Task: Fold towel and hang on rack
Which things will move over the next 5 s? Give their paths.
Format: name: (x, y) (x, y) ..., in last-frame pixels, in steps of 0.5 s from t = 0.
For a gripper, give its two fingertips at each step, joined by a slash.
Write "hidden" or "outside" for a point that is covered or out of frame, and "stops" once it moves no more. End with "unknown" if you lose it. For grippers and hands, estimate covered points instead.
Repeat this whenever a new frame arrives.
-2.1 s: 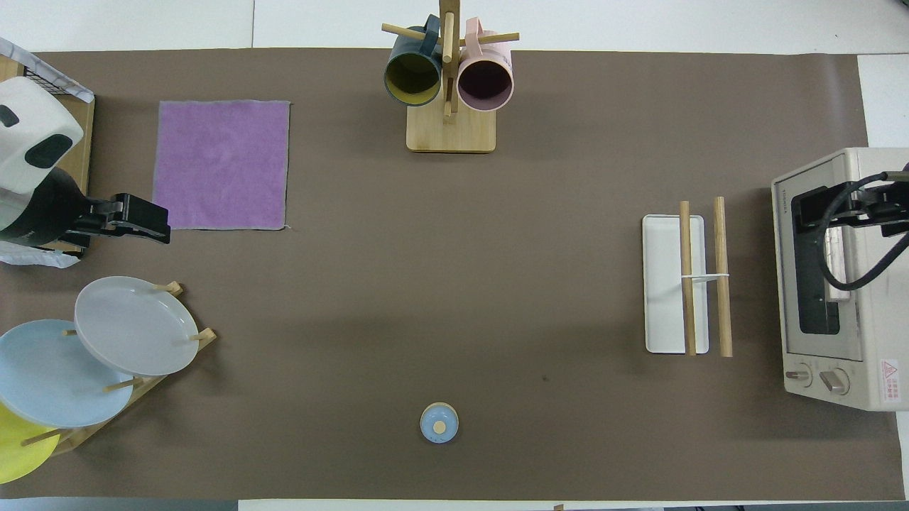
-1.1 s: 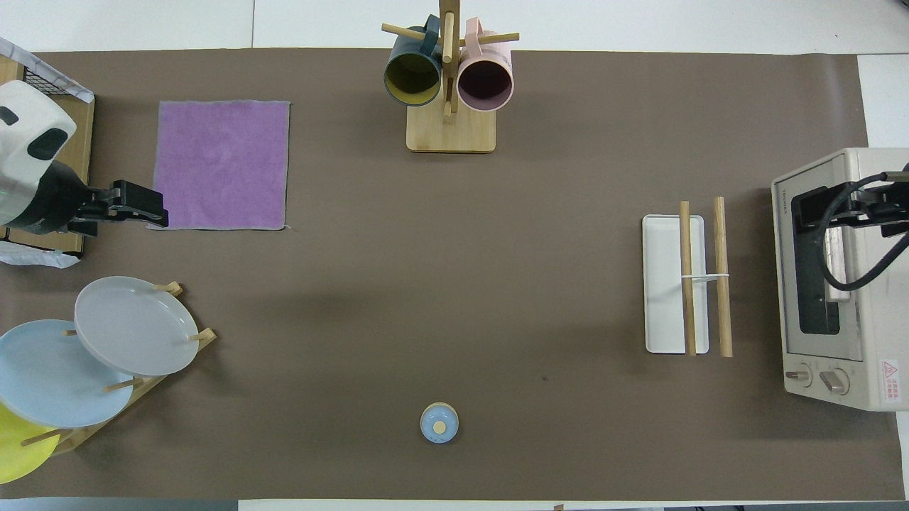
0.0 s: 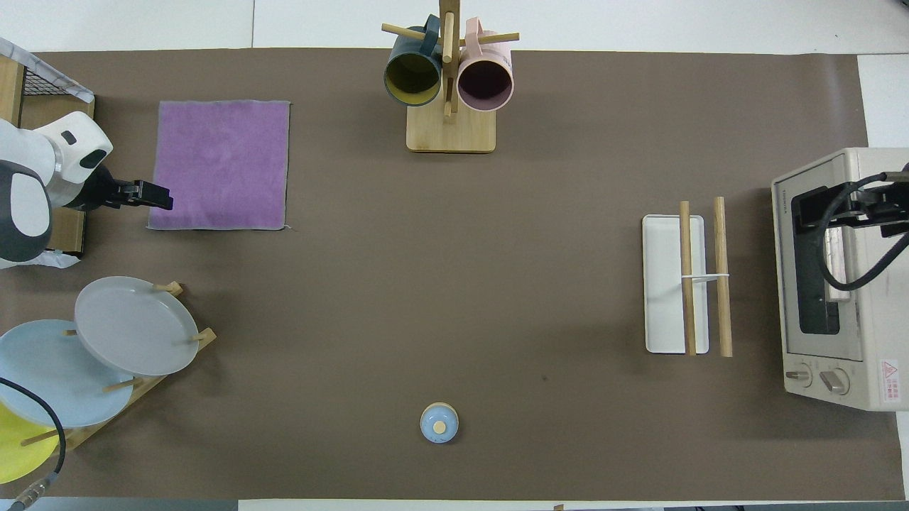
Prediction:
purple and grey towel: (222, 165) (222, 165) (222, 165) (220, 165) (219, 166) (219, 166) (220, 165) (229, 163) (250, 163) (261, 171) (264, 175)
robot's left gripper: (167, 202)/(118, 201) (177, 212)/(131, 213) (175, 214)/(133, 217) (172, 215)/(144, 217) (166, 216)/(153, 217) (162, 215)/(161, 215) (165, 205)/(164, 205) (181, 186)/(180, 186) (246, 203)/(245, 202) (269, 225)/(268, 224) (264, 231)/(237, 219)

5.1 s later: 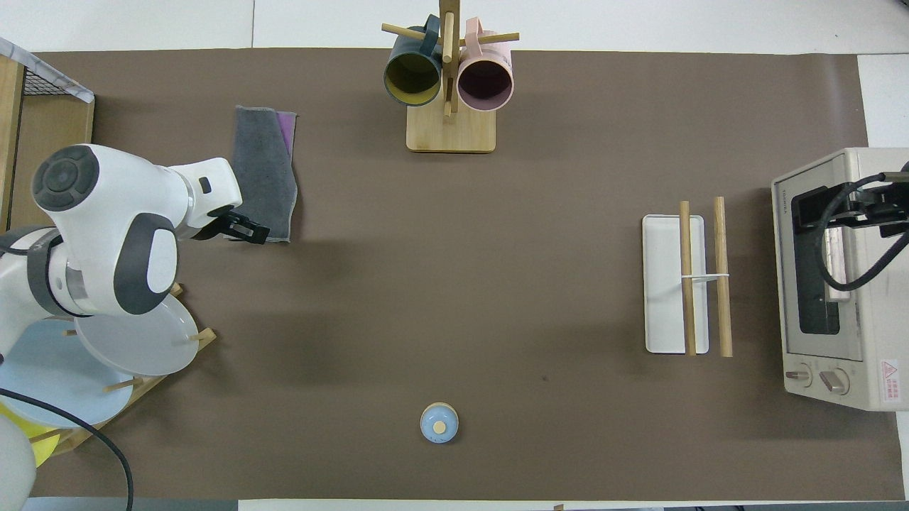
purple and grey towel: (264, 176) (264, 176) (264, 176) (264, 176) (264, 176) (265, 175) (263, 181) (272, 190) (339, 195) (441, 215) (504, 224)
robot's left gripper: (261, 230)/(229, 217) (234, 219)/(188, 207) (251, 208)/(211, 203) (250, 208)/(220, 204) (248, 205)/(225, 202) (239, 203)/(237, 203) (238, 195)/(237, 195) (249, 172)/(248, 173) (316, 173)/(316, 174) (423, 182)/(423, 184) (506, 207)/(507, 209)
robot's right gripper: (882, 227)/(801, 225) (882, 227)/(801, 225) (882, 227)/(801, 225) (882, 227)/(801, 225) (882, 227)/(802, 225) (882, 227)/(802, 225) (882, 227)/(802, 225) (881, 238)/(801, 237) (821, 242)/(755, 230) (710, 237)/(677, 173) (586, 278)/(562, 202)

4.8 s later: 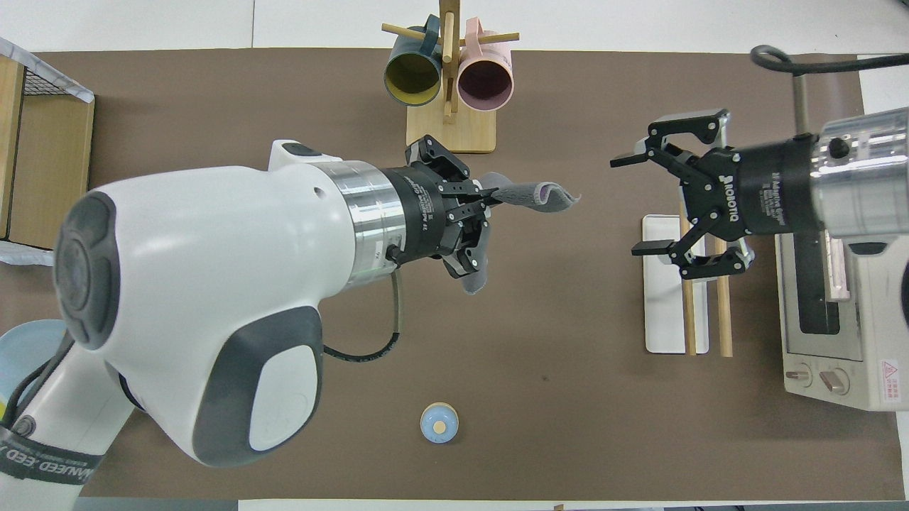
purple and grey towel: (501, 219) (508, 231) (511, 236) (511, 238) (508, 240) (507, 239) (507, 248) (546, 271) (610, 274) (655, 273) (687, 274)
robot's left gripper: (490, 195)/(490, 197) (505, 209)/(506, 211) (504, 210)/(505, 212) (504, 212)/(504, 213) (503, 212)/(504, 214) (510, 219)/(511, 221) (488, 209)/(507, 260) (410, 192)/(420, 267) (264, 162)/(248, 229) (177, 186)/(122, 222) (134, 209)/(57, 219)
robot's right gripper: (633, 248)/(611, 170) (580, 285)/(556, 210) (561, 268)/(547, 189) (534, 282)/(520, 205) (522, 244)/(519, 227) (522, 236)/(522, 235) (522, 246)/(521, 245) (562, 272)/(561, 271) (621, 260)/(620, 260) (654, 270)/(653, 270) (703, 262)/(702, 262)

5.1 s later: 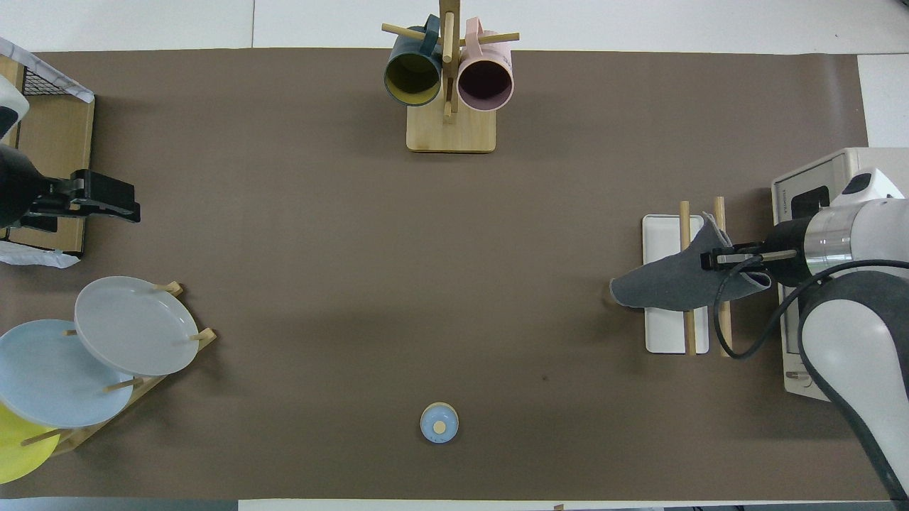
purple and grey towel: (690, 274) (695, 271) (713, 266) (721, 264) (714, 265) (690, 269) stops
robot's right gripper: (706, 262)/(704, 262) (715, 259)/(714, 260) (756, 252)/(755, 253) (765, 252)/(764, 253) (765, 255)/(756, 258) (807, 242)/(754, 263) (854, 237)/(787, 254) outside/(857, 257) outside/(861, 255) outside/(872, 258) outside/(876, 254)

